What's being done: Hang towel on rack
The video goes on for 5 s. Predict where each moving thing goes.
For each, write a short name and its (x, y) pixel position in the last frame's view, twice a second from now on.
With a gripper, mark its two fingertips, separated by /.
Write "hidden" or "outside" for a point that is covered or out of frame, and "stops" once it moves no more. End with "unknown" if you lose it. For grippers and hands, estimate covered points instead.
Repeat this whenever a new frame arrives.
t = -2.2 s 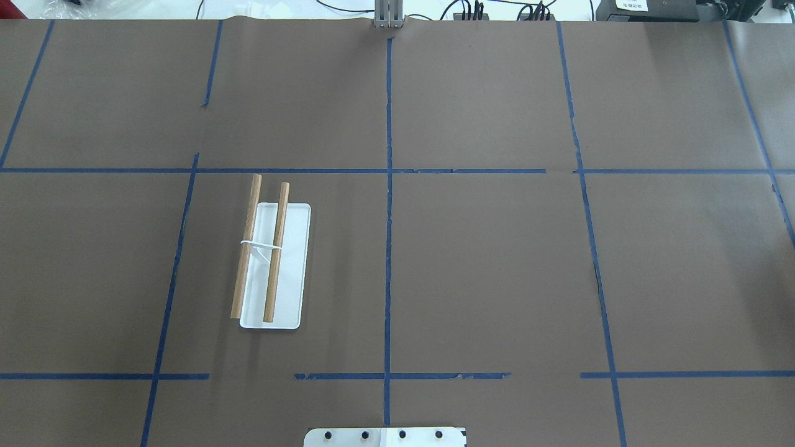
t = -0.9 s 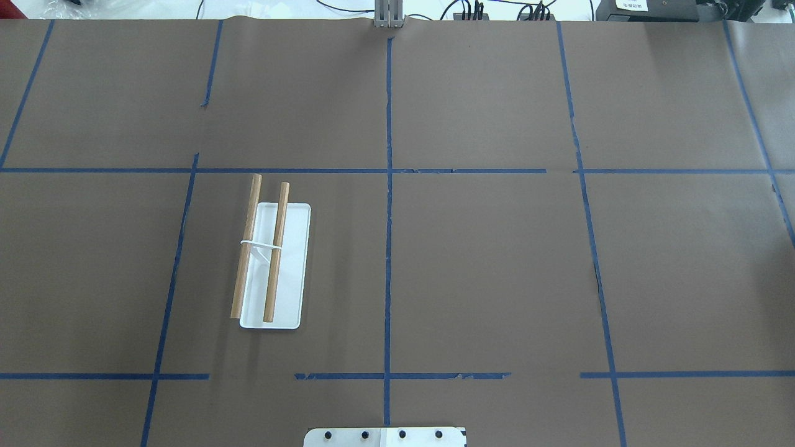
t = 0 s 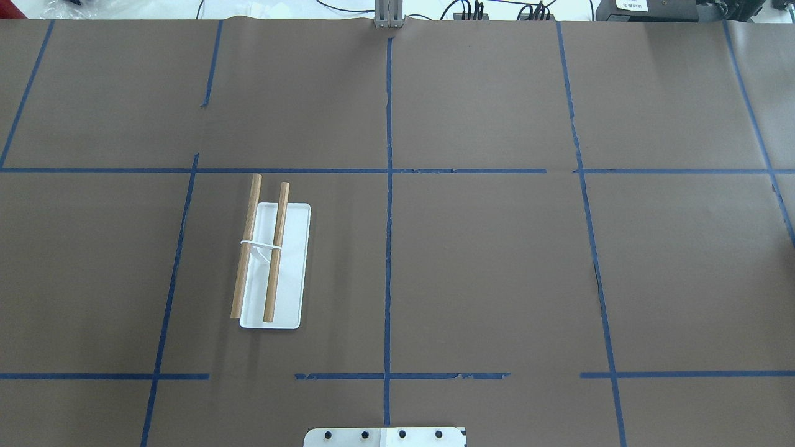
purple towel: hidden (789, 211) (752, 174) (631, 141) (519, 150) (415, 170) (360, 181) (352, 182) (352, 183) (344, 193) (331, 217)
robot's left gripper: outside outside outside outside outside (129, 106)/(175, 84) (261, 163)/(301, 126) (299, 186)/(334, 150) (320, 178)/(332, 164) (324, 170)/(325, 168) (312, 173)/(314, 172)
robot's right gripper: outside outside outside (674, 121)/(675, 120) (523, 125)/(524, 124) (419, 155)/(420, 154) (374, 170)/(375, 168) (367, 170)/(369, 169) (366, 172)/(367, 171) (369, 179)/(371, 177) (392, 210)/(423, 184)

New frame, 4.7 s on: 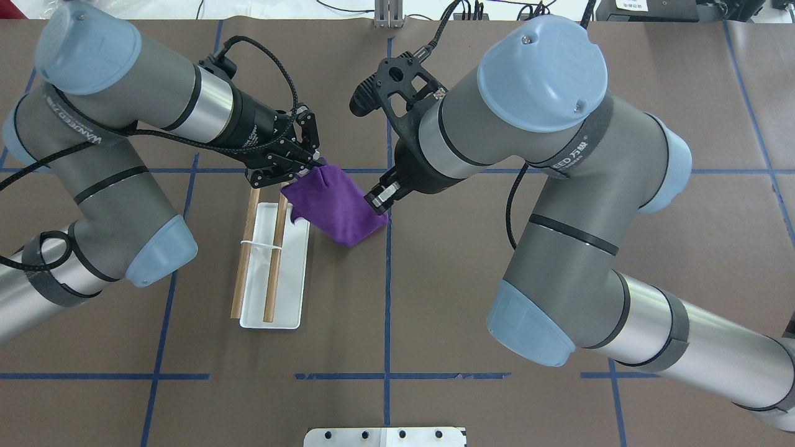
purple towel: (334, 205) (328, 228) (302, 234) (271, 231) (258, 229) (276, 232) stops
robot's left gripper: (322, 170)/(323, 168) (300, 178)/(301, 176) (247, 198)/(248, 197) (190, 206)/(192, 205) (179, 208)/(181, 207) (158, 209)/(180, 199) (62, 197)/(108, 194) outside outside outside outside
robot's right gripper: (374, 196)/(389, 182) (423, 211)/(464, 180) (496, 194)/(536, 166) (584, 176)/(619, 143) (635, 165)/(666, 130) (671, 161)/(706, 128) (774, 166)/outside outside outside stops

